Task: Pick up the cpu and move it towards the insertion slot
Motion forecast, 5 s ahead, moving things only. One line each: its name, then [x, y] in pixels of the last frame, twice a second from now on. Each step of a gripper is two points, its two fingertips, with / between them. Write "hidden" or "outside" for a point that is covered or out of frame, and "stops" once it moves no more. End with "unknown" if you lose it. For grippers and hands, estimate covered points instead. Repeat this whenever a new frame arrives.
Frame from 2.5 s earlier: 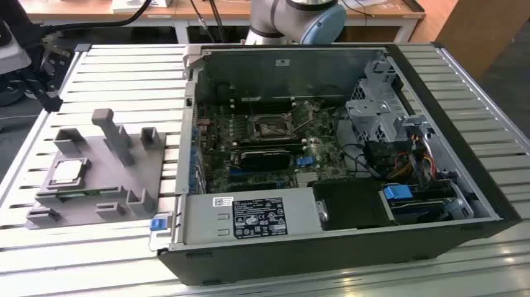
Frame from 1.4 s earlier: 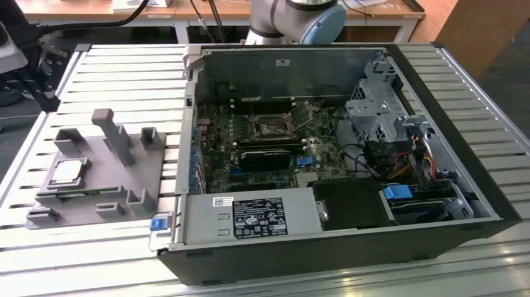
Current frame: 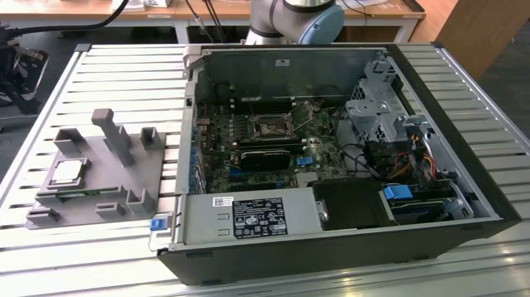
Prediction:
gripper: [31, 109]/[31, 109] [24, 109]/[24, 109] [19, 110]/[19, 110] [16, 111]/[15, 111] [22, 114]/[10, 114] [31, 117]/[4, 119] [39, 120]/[0, 122] [44, 122]/[1, 125] [47, 126]/[5, 128] [49, 129]/[8, 131] [50, 130]/[9, 132]

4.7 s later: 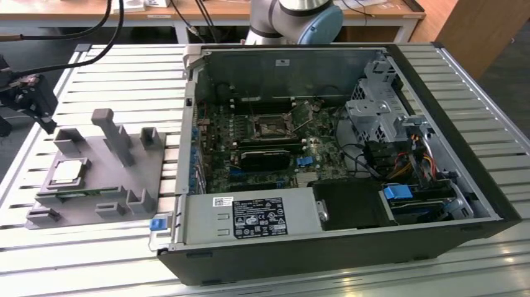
gripper: [49, 129]/[8, 132] [50, 130]/[9, 132] [50, 131]/[10, 133] [51, 132]/[11, 134] [52, 133]/[12, 135] [53, 133]/[12, 136] [54, 135]/[14, 137] [55, 136]/[15, 139] [56, 139]/[17, 141] [59, 142]/[20, 145] [61, 146]/[23, 148]

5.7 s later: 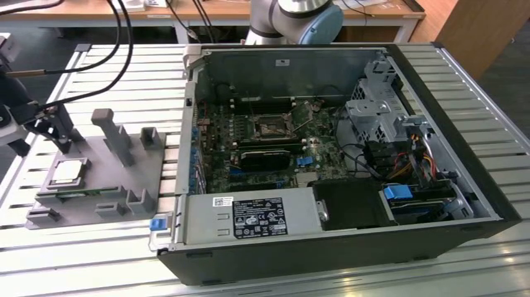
gripper: [65, 149]/[27, 151] [66, 151]/[29, 154] [68, 154]/[31, 156] [69, 155]/[33, 158] [71, 157]/[34, 159] [72, 158]/[36, 161] [73, 160]/[37, 162] [74, 161]/[38, 164] [75, 163]/[39, 165] [76, 164]/[41, 167] [78, 166]/[43, 168]

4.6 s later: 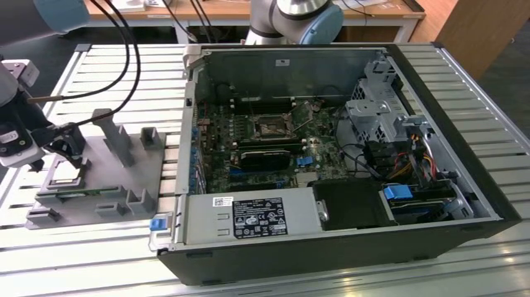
gripper: [77, 164]/[41, 167] [78, 166]/[43, 168] [80, 167]/[45, 170] [81, 169]/[47, 171] [82, 170]/[48, 172] [83, 171]/[49, 173] stops

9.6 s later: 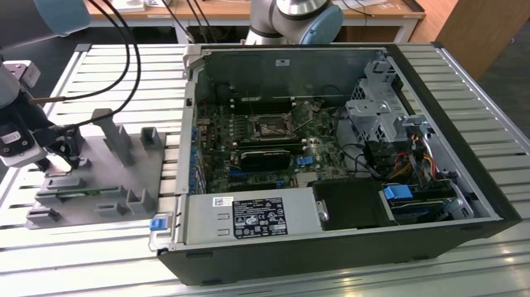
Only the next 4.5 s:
silver square CPU: [60, 163] [58, 161] [57, 159] [55, 158] [54, 157] stops
gripper: [74, 165]/[48, 167] [72, 163]/[47, 165] [71, 162]/[45, 164] [70, 161]/[44, 163] [70, 160]/[43, 162] [69, 160]/[43, 161] stops

